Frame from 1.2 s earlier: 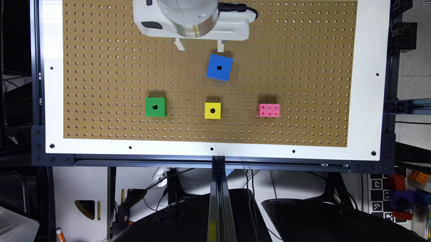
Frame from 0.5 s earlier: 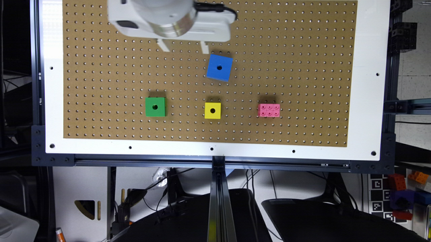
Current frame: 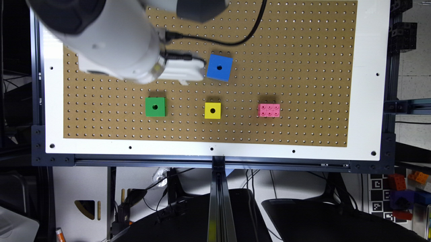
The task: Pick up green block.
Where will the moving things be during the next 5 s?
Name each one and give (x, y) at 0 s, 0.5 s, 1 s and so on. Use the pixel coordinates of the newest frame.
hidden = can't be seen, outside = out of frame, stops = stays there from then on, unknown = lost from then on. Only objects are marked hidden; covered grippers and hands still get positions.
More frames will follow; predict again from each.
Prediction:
gripper: (165, 79) (155, 90) (145, 89) (137, 92) (144, 96) (150, 98) (154, 100) (156, 105) stops

